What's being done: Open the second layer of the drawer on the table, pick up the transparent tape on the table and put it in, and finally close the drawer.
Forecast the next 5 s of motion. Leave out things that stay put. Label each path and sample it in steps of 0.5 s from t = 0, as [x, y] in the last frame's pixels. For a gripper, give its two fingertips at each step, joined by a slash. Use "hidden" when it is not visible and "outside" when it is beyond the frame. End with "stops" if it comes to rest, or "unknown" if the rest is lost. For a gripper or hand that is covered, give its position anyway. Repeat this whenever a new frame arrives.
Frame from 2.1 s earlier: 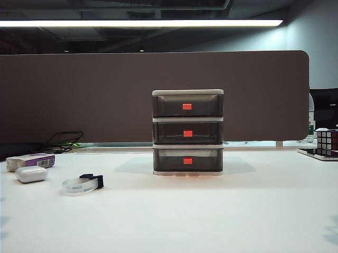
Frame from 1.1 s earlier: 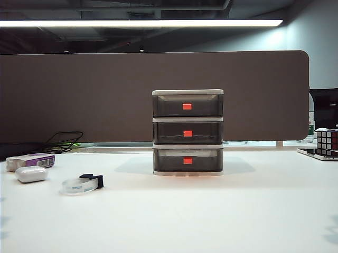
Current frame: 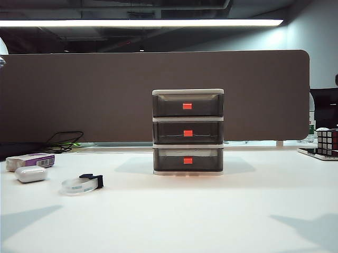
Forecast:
robot's left gripper: outside [37, 66]/[38, 64] [115, 87]/[132, 78] [163, 118]/[180, 113] [191, 112]/[211, 106] [192, 119]/[210, 115] [174, 131]/[192, 130] [179, 136]/[201, 134] [174, 135]/[195, 133] [177, 137]/[198, 134] [181, 137]/[200, 134]
robot's right gripper: outside outside outside [306, 74]/[306, 74] [247, 85]/[247, 85] [238, 77]/[238, 77] [237, 81]/[237, 81] [227, 92]/[227, 92] stops

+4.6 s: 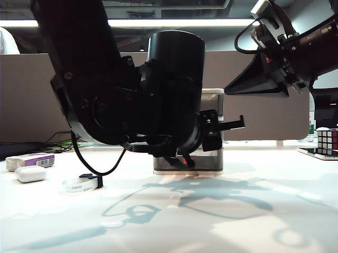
smoky plastic drawer with red handle: [188, 133] [188, 133] [188, 133] [188, 133] [188, 133] [189, 133] [188, 133] [183, 133] [179, 134] stops
small three-drawer plastic cabinet: [188, 132] [188, 132] [188, 132] [188, 132] [188, 132] [189, 132] [188, 132] [183, 132] [179, 132] stops
robot's left gripper: [181, 138]/[201, 135] [180, 137]/[200, 134] [184, 135]/[193, 134] [187, 133]/[190, 133] [187, 134]/[190, 133] [187, 134]/[190, 134] [189, 137]/[192, 136] [177, 143]/[180, 142] [176, 141]/[179, 140] [183, 142]/[186, 141] [177, 150]/[187, 148]
robot's right gripper: [225, 90]/[225, 90] [225, 90]/[225, 90] [225, 91]/[225, 91] [224, 92]/[224, 92] [208, 97]/[208, 97] [193, 97]/[193, 97] [191, 99]/[191, 99] [189, 99]/[189, 99] [191, 103]/[191, 103] stops

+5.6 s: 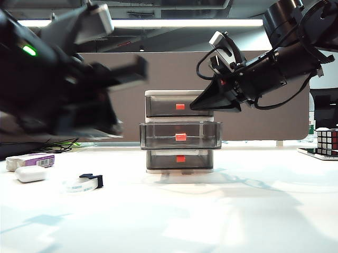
transparent tape roll with black cutter: [82, 184] [82, 184] hidden [89, 184] [89, 184] [89, 184] [95, 139] [114, 87] [151, 100] [167, 107] [168, 120]
robot's left gripper: [114, 134]/[124, 132] [30, 165]/[76, 164] [59, 180]/[96, 189] [76, 174]/[110, 183] [77, 172]/[106, 180] [90, 181]/[115, 188] [92, 162]/[106, 165] [112, 81]/[125, 78] [166, 109]/[180, 107] [171, 107]/[185, 105] [167, 108]/[189, 105]
robot's right gripper: [191, 107]/[191, 107] [185, 103]/[185, 103] [184, 102]/[184, 102] [184, 104]/[184, 104] [184, 104]/[184, 104] [184, 105]/[184, 105] [184, 105]/[184, 105] [184, 105]/[184, 105] [188, 92]/[188, 92] [191, 89]/[191, 89] [192, 91]/[192, 91]

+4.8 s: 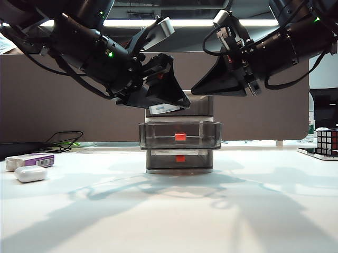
transparent tape roll with black cutter: [166, 108] [171, 140] [171, 140] [171, 140] [172, 138] [172, 136] stops
robot's left gripper: [167, 108]/[189, 105] [170, 107]/[193, 104] [162, 79]/[164, 79] [171, 134]/[173, 134] [170, 130]/[171, 130] [168, 136]/[169, 136] [161, 132]/[162, 132] [128, 81]/[130, 81] [11, 21]/[13, 20] outside outside
robot's right gripper: [192, 91]/[192, 91] [192, 91]/[192, 91] [191, 60]/[191, 60] [178, 69]/[178, 69] [180, 89]/[180, 89] [180, 89]/[180, 89] [180, 90]/[180, 90] [188, 75]/[188, 75] [252, 13]/[252, 13] [310, 80]/[310, 80] outside

